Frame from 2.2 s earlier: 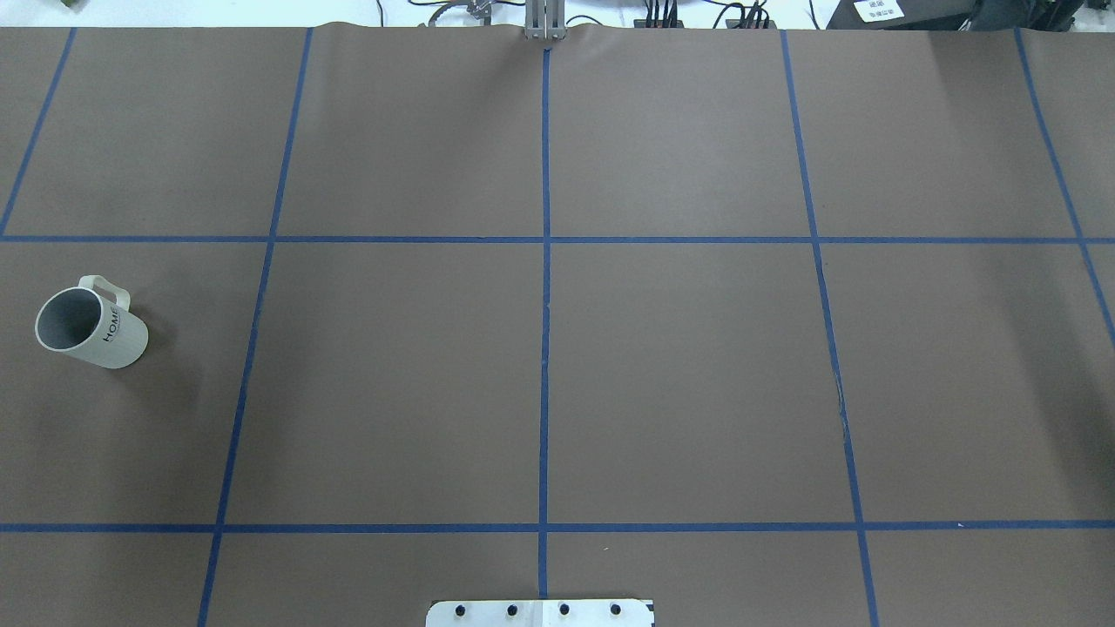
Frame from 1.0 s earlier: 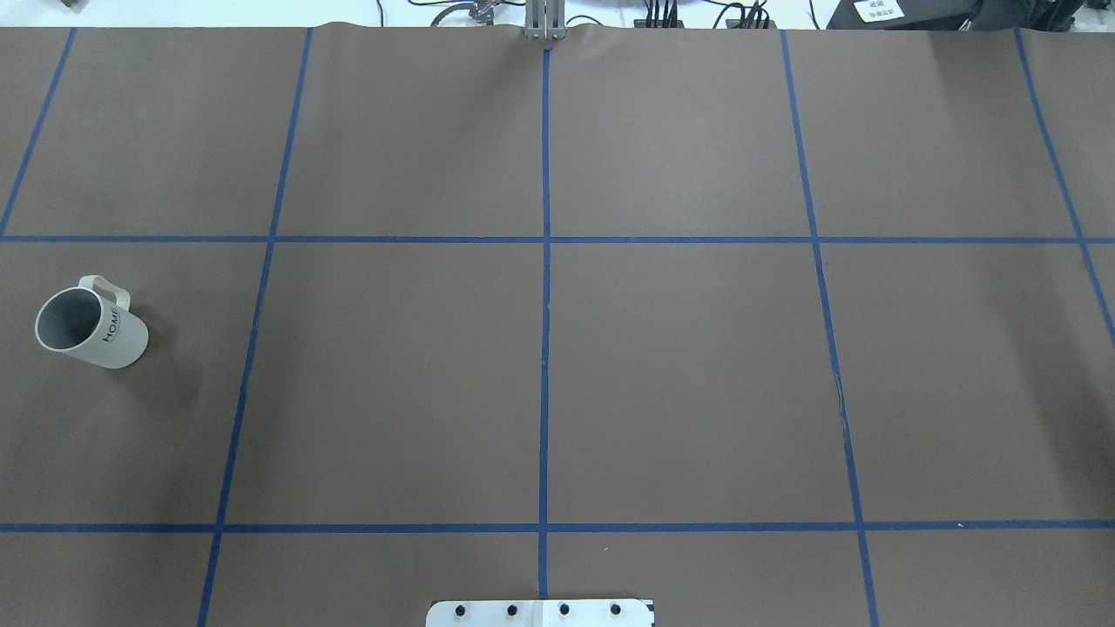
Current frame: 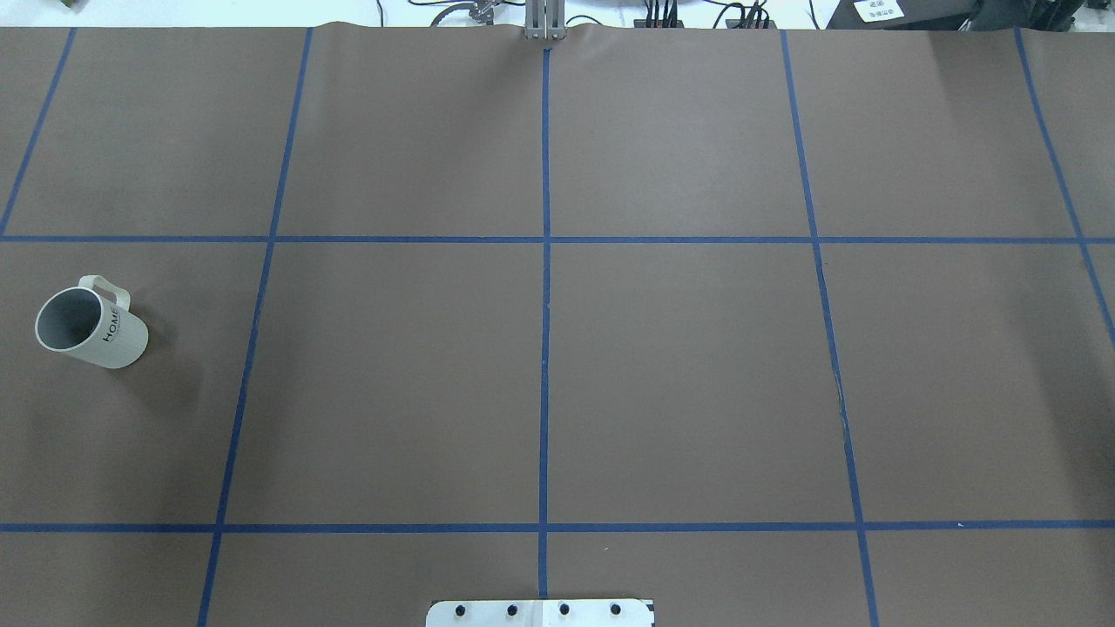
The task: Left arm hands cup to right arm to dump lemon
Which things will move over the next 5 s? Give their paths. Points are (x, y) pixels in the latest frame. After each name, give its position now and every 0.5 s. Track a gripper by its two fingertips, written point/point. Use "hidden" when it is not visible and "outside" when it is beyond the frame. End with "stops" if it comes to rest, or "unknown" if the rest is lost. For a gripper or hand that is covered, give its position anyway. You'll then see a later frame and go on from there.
white mug: (94, 326) (94, 326) (94, 326) (94, 326) (104, 324) (128, 320) (202, 260) (338, 227) (438, 208) (499, 199) (510, 203)
robot's left gripper: outside outside outside/(28, 304) outside/(50, 321) (11, 336)/(79, 333) (63, 329)/(85, 328) (147, 267)/(150, 267) (288, 226)/(291, 225) (418, 215)/(421, 214) (464, 203)/(467, 201) (474, 213)/(477, 212)
robot's right gripper: outside outside outside outside outside outside outside (1019, 170)/(1070, 148) (849, 134)/(908, 117) (720, 166)/(781, 150) (629, 234)/(691, 215)

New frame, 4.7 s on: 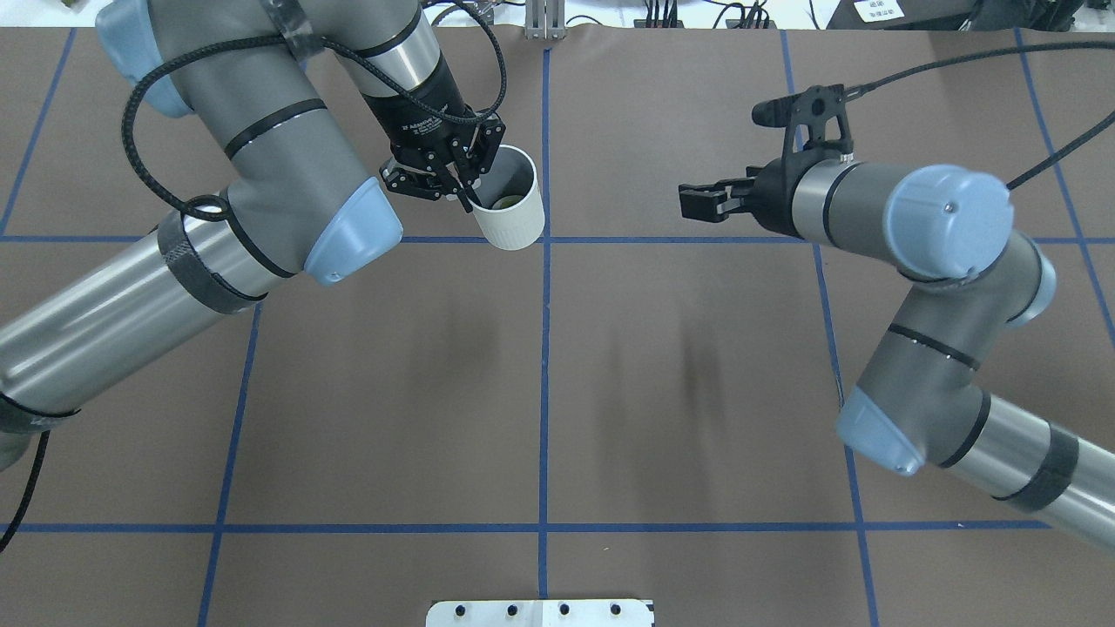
white mug: (507, 199) (512, 206) (514, 207) (525, 204) (540, 205) (552, 216) (563, 228) (571, 245) (576, 255) stops
yellow lemon: (509, 209) (513, 217) (516, 218) (526, 214) (540, 215) (552, 226) (563, 239) (571, 255) (576, 265) stops
robot's left gripper: (470, 205)/(472, 204) (475, 215)/(478, 214) (479, 219)/(481, 218) (491, 209)/(494, 207) (510, 208)/(513, 206) (531, 226)/(534, 224) (531, 236)/(534, 234) (542, 256)/(545, 255) (548, 266)/(550, 264) stops
robot's right gripper: (679, 195)/(740, 178) (607, 251)/(670, 230) (580, 269)/(645, 247) (559, 284)/(628, 261) (547, 289)/(618, 267) (532, 279)/(604, 259) (535, 275)/(607, 256) stops

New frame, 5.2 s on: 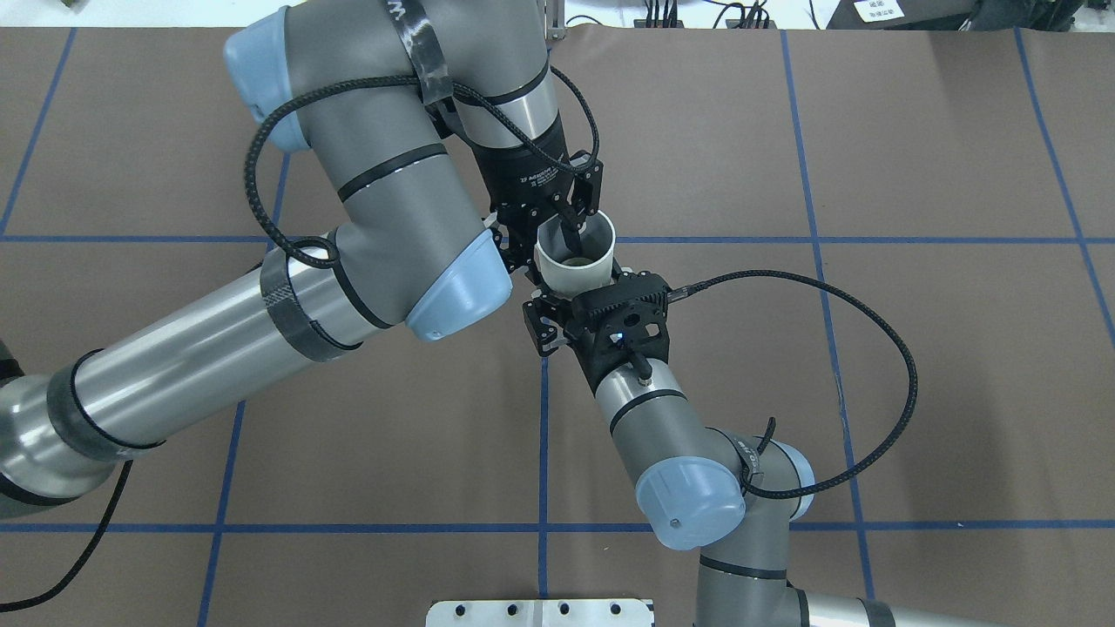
white mug: (575, 258) (583, 242) (645, 199) (772, 132) (873, 132) (951, 149) (1050, 192) (1113, 258) hidden hidden hidden
robot's left gripper: (540, 275)/(568, 255) (500, 220)/(571, 166) (445, 174)/(516, 120) (427, 168)/(497, 116) (392, 161)/(465, 115) (317, 140)/(392, 103) (279, 134)/(355, 103) (259, 141)/(336, 119) stops
robot's right gripper: (539, 276)/(603, 259) (535, 271)/(599, 256) (597, 222)/(658, 214) (720, 151)/(781, 148) (837, 141)/(900, 140) (895, 172)/(955, 171) (988, 214)/(1042, 213) outside outside outside outside

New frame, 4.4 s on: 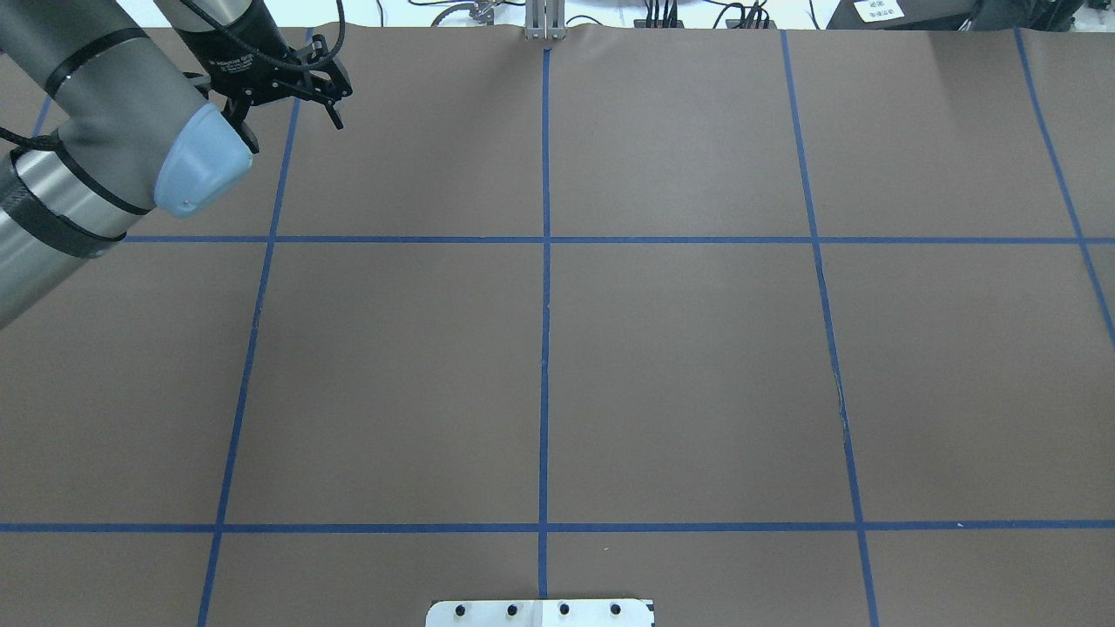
robot's left gripper: (258, 147)/(335, 126) (258, 144)/(335, 123) (260, 140)/(338, 118) (264, 136)/(342, 114) (265, 135)/(342, 113) (267, 129)/(345, 107) (263, 115)/(343, 94) (262, 111)/(341, 90) (256, 104)/(337, 82) (255, 96)/(337, 76) (255, 91)/(337, 71)

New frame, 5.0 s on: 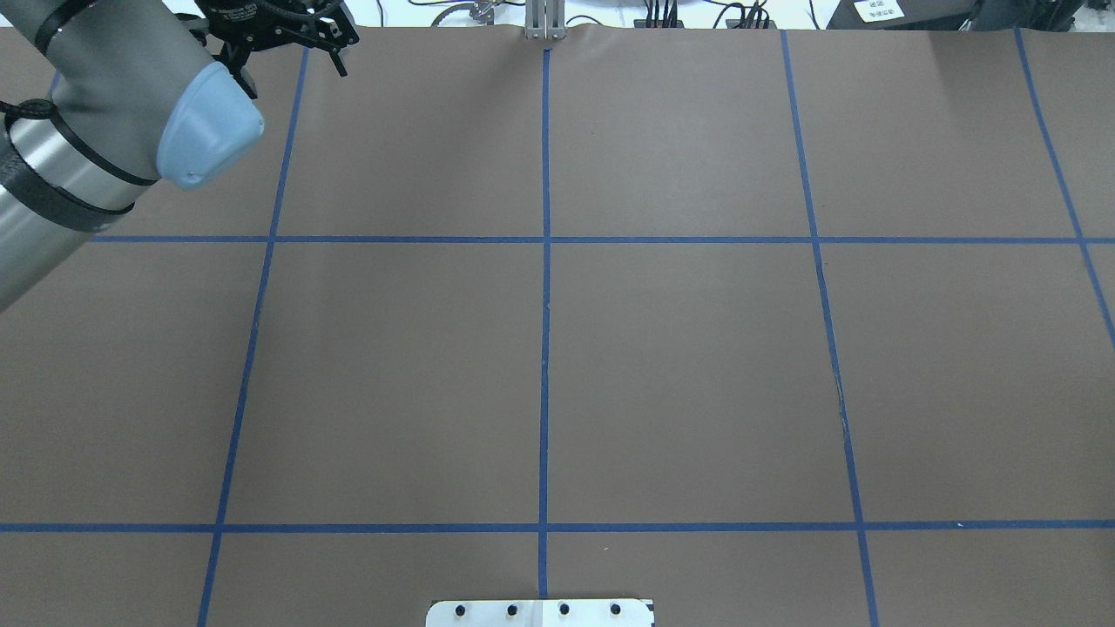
robot's left gripper: (255, 91)/(338, 72) (253, 87)/(336, 68) (253, 84)/(336, 65) (252, 79)/(336, 62) (254, 78)/(338, 60) (255, 76)/(340, 59) (257, 76)/(341, 58) (257, 79)/(341, 61) (265, 82)/(347, 67) (291, 68)/(371, 53) (348, 48)/(426, 34)
robot's right gripper: outside outside outside outside outside outside outside outside outside/(1097, 78) (894, 10)/(927, 42) (740, 66)/(793, 71)

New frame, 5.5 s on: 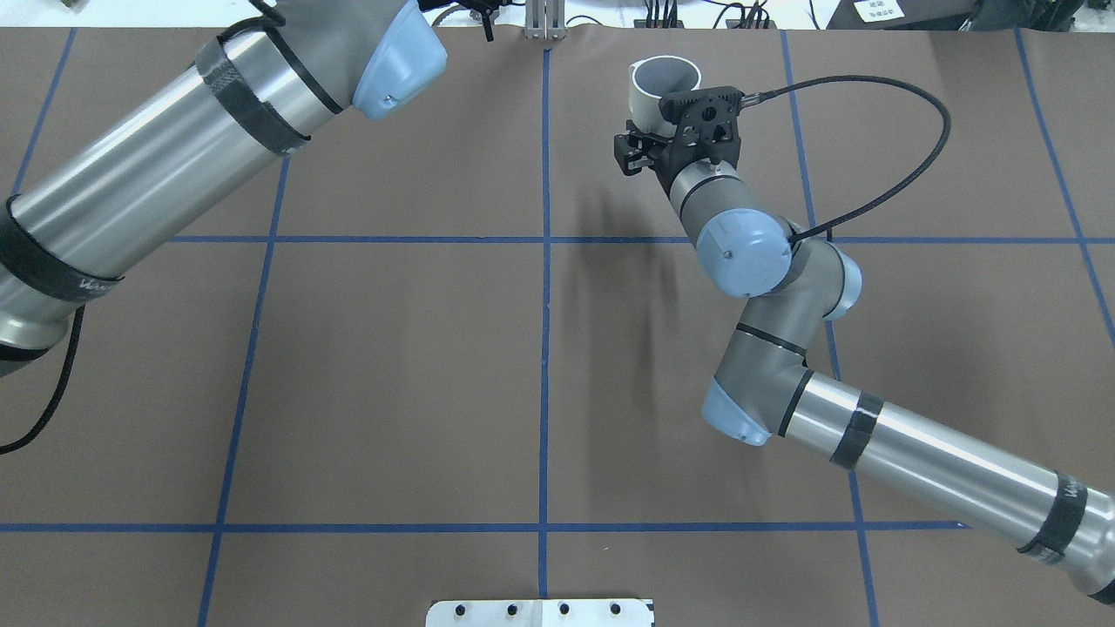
white mug: (662, 98) (583, 131) (561, 142) (566, 138) (566, 137) (567, 137) (568, 136) (569, 135) (569, 133) (566, 131) (549, 99)
robot's left gripper: (407, 58)/(484, 38) (476, 99)/(547, 77) (496, 111)/(557, 93) (511, 135)/(565, 120) (514, 143)/(565, 129) (519, 143)/(560, 132) (524, 142)/(550, 135) (526, 142)/(547, 136) (536, 139)/(539, 138) (532, 134)/(535, 133) (512, 97)/(515, 96)
robot's right gripper: (627, 126)/(683, 119) (551, 163)/(610, 154) (532, 169)/(593, 162) (535, 160)/(597, 156) (535, 157)/(597, 153) (536, 157)/(598, 153) (537, 157)/(598, 153) (536, 156)/(598, 152) (532, 159)/(600, 154) (537, 169)/(606, 163) (536, 192)/(604, 186)

